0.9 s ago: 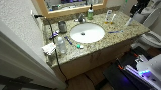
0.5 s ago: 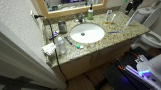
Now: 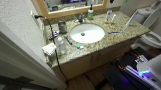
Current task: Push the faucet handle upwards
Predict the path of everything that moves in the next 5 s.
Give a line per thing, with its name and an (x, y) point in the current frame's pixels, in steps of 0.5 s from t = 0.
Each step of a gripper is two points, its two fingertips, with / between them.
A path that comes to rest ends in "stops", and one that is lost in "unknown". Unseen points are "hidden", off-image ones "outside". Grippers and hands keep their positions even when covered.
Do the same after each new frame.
gripper: outside/(111, 2) (109, 6)/(103, 8) (100, 8)/(94, 9) (95, 10)/(88, 10) (93, 11)/(86, 11) (89, 15)/(82, 15) (86, 15)/(80, 15) (85, 15)/(80, 16) (84, 16)/(82, 16) (84, 13)/(82, 12) outside

